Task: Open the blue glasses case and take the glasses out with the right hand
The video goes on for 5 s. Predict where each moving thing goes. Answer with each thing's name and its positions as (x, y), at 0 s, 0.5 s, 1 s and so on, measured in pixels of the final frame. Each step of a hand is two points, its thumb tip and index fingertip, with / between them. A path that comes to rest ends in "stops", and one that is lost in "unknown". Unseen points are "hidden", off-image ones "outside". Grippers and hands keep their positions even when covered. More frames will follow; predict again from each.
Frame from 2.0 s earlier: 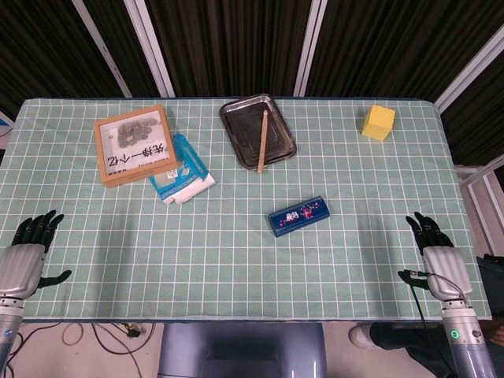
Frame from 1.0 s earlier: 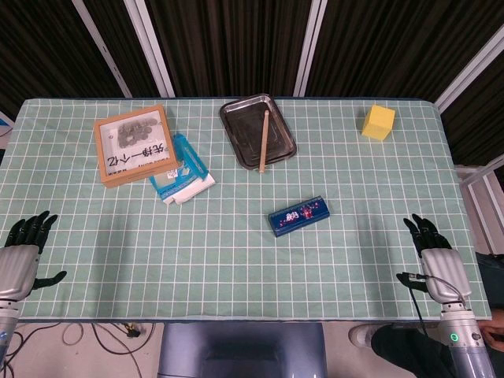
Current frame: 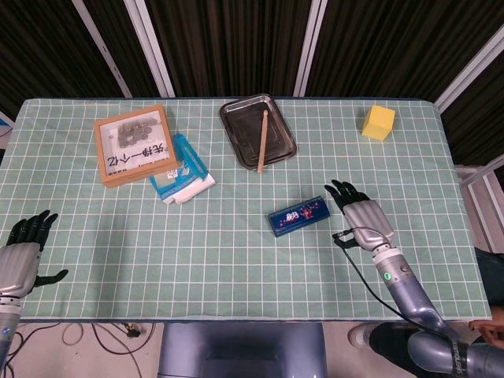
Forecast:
blue glasses case: (298, 217) (298, 217) (298, 217) (298, 217) (299, 223) (299, 230) stops
right hand: (334, 240)/(325, 186) (312, 237)/(300, 187) (310, 232)/(299, 189) (313, 235)/(301, 197) (313, 242)/(303, 206) (314, 249)/(305, 213) (308, 248)/(296, 203) (302, 243)/(290, 197) (301, 243)/(290, 210) stops

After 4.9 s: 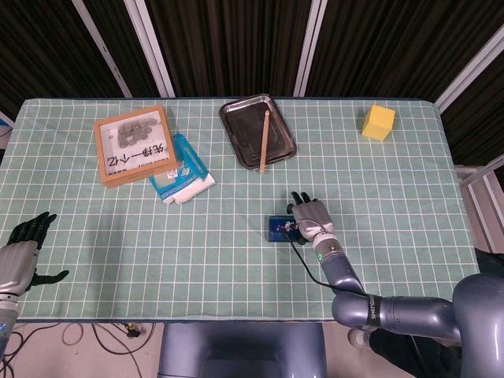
blue glasses case: (299, 229) (299, 228) (299, 224) (298, 219) (298, 218) (298, 218) (294, 227) (297, 242) (315, 250) (332, 255) (342, 254)
wire-frame glasses: hidden hidden hidden (297, 229) (297, 229) (297, 229) (297, 235) (306, 245) (322, 246) (337, 245) (344, 243)
left hand: (68, 272)/(57, 215) (68, 272)/(56, 214) (68, 272)/(56, 215) (68, 272)/(57, 215) (68, 272)/(57, 215) (68, 272)/(57, 215) (69, 272)/(57, 215) (69, 272)/(57, 215) (67, 270)/(54, 213) (65, 268)/(50, 211) (64, 267)/(47, 210)
right hand: (298, 242)/(287, 213) (298, 237)/(288, 209) (291, 224)/(282, 192) (282, 229)/(272, 192) (285, 247)/(276, 212) (285, 257)/(275, 225) (284, 271)/(277, 243) (303, 279)/(296, 260) (329, 270)/(325, 252) (350, 257)/(350, 242) (354, 246)/(356, 232)

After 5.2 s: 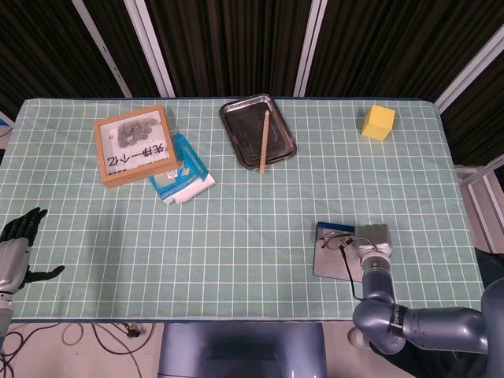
right hand: (353, 243)/(355, 230) (352, 239)/(355, 225) (352, 237)/(354, 217) (353, 237)/(352, 202) (347, 234)/(347, 207) (348, 233)/(350, 212) (349, 233)/(351, 216) (349, 233)/(351, 219) (349, 233)/(349, 220) (348, 232)/(348, 221) (345, 230)/(345, 219)

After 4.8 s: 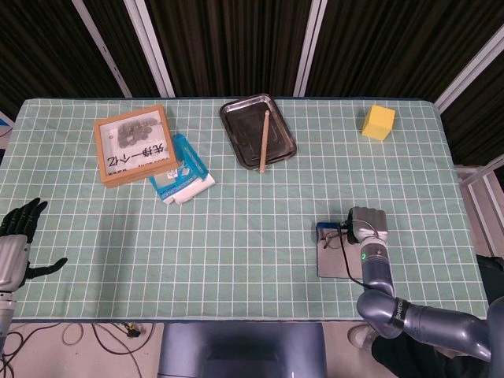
blue glasses case: (346, 250) (338, 244) (324, 239) (314, 232) (310, 228) (310, 223) (310, 221) (309, 220) stops
wire-frame glasses: (346, 239) (337, 233) (323, 228) (313, 221) (310, 217) (310, 213) (310, 215) (309, 216) (308, 216) (310, 233) (312, 246)
right hand: (348, 232)/(348, 221) (340, 226)/(340, 215) (327, 221)/(325, 210) (317, 215)/(316, 203) (313, 210)/(312, 198) (313, 207)/(311, 194) (313, 206)/(311, 193) (312, 205)/(311, 192) stops

